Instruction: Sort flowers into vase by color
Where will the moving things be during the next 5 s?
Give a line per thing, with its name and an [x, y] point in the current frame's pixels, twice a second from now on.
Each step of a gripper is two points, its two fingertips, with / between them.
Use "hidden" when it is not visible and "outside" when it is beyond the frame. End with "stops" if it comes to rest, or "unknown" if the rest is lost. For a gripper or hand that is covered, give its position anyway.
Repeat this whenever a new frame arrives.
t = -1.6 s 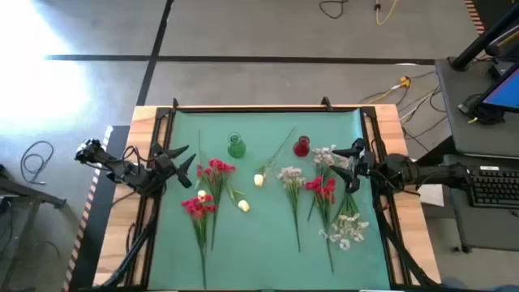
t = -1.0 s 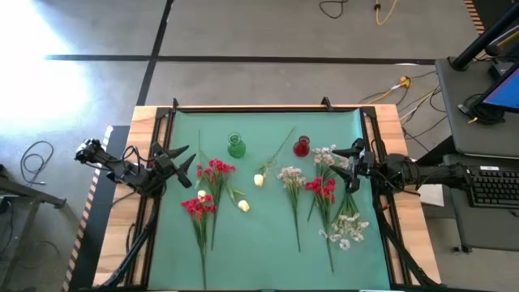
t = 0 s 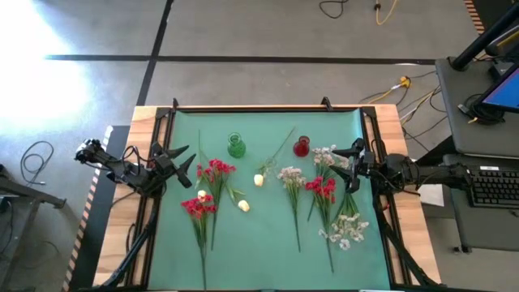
robot's right gripper: [328, 167]/[330, 154] [328, 167]/[330, 154] [328, 167]/[330, 154] [328, 166]/[330, 154] [330, 157]/[332, 150] [331, 159]/[330, 151] [312, 170]/[315, 164] [300, 187]/[309, 180] [289, 197]/[301, 188] [291, 204]/[304, 196] [294, 202]/[300, 198]

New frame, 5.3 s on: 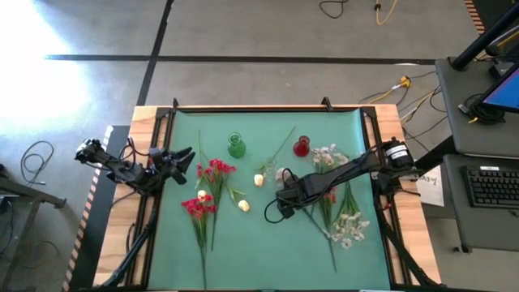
pale pink flower bunch: [296, 194] [289, 188] [280, 173] [290, 131] [323, 100] [324, 103] [324, 104] [321, 105] [315, 116] [311, 110] [316, 107]
robot's right gripper: [297, 201]/[297, 201] [291, 194]/[292, 194] [284, 184]/[285, 183] [284, 142]/[284, 141] [315, 110]/[316, 110] [316, 112]/[317, 111] [316, 112]/[316, 112] [314, 114]/[315, 114] [310, 118]/[317, 116] [307, 127]/[318, 122] [302, 144]/[314, 137]

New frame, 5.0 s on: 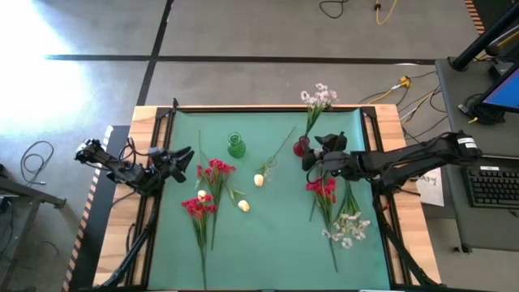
robot's left gripper: [190, 148]/[194, 152] [189, 147]/[192, 150] [193, 150]/[194, 153] [202, 157]/[202, 161] [207, 177]/[210, 180] [207, 206]/[212, 207] [200, 230]/[211, 233] [192, 232]/[204, 236] [194, 234]/[206, 237] stops
robot's right gripper: [302, 144]/[314, 137] [301, 161]/[312, 154] [300, 188]/[307, 179] [302, 195]/[307, 187] [303, 197]/[308, 190] [316, 209]/[322, 201] [316, 209]/[321, 199] stops

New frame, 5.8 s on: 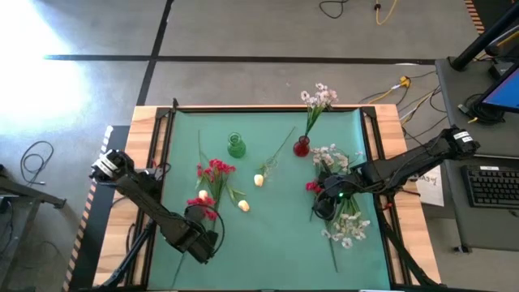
red flower bunch: [196, 227] [211, 194] [219, 152] [215, 112] [215, 99] [221, 99] [225, 114] [222, 113] [220, 112] stops
robot's left gripper: [193, 233]/[193, 233] [218, 211]/[218, 211] [225, 157]/[225, 157] [228, 118]/[228, 118] [226, 106]/[226, 106] [232, 109]/[232, 109] [231, 114]/[235, 119] [221, 120]/[229, 129] [217, 139]/[222, 147] [222, 185]/[223, 196] [231, 203]/[230, 216]
robot's right gripper: [313, 208]/[317, 199] [312, 207]/[316, 198] [310, 206]/[314, 196] [308, 204]/[311, 194] [307, 203]/[311, 194] [306, 203]/[310, 194] [306, 203]/[310, 194] [307, 205]/[311, 196] [309, 210]/[313, 202] [320, 226]/[324, 219] [323, 229]/[328, 221]

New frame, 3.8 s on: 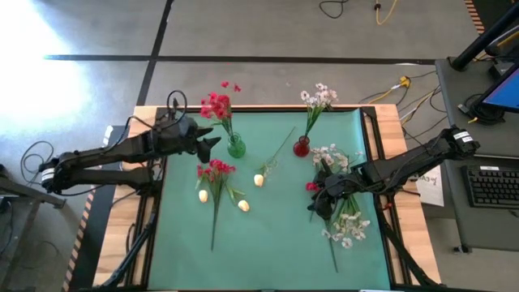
white tulip: [231, 190] [231, 190] [231, 190] [231, 190] [231, 190] [231, 190] [232, 190] [233, 188] [232, 183] [226, 165] [238, 156]
white tulip: [201, 176] [201, 176] [201, 176] [201, 176] [201, 176] [201, 176] [201, 176] [195, 183] stops
robot's left gripper: [214, 130]/[220, 138] [222, 171]/[223, 181] [225, 198]/[226, 210] [236, 206]/[233, 219] [237, 200]/[233, 213] [233, 187]/[229, 199] [232, 188]/[229, 196] [232, 190]/[232, 190] [235, 184]/[235, 184] [242, 165]/[242, 165] [255, 146]/[255, 146]
robot's right gripper: [308, 208]/[312, 199] [315, 222]/[319, 215] [323, 230]/[328, 222] [323, 229]/[328, 221] [323, 229]/[328, 221] [322, 228]/[327, 221] stops

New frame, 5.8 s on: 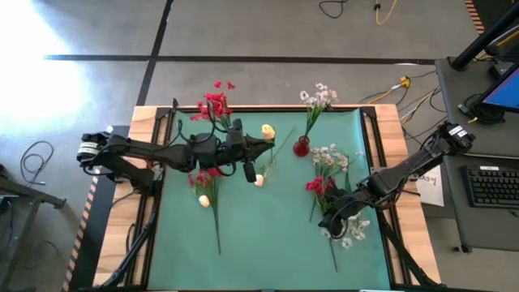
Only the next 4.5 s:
robot's left gripper: [273, 142]/[273, 142] [276, 144]/[277, 147] [269, 147]/[274, 157] [255, 149]/[260, 160] [242, 157]/[246, 169] [230, 176]/[234, 187] [217, 185]/[223, 194] [211, 220]/[220, 225] stops
robot's right gripper: [320, 225]/[324, 217] [319, 225]/[324, 217] [319, 225]/[324, 217] [319, 223]/[325, 216] [324, 219]/[330, 211] [327, 217]/[334, 209] [328, 217]/[334, 208] [327, 214]/[331, 204] stops

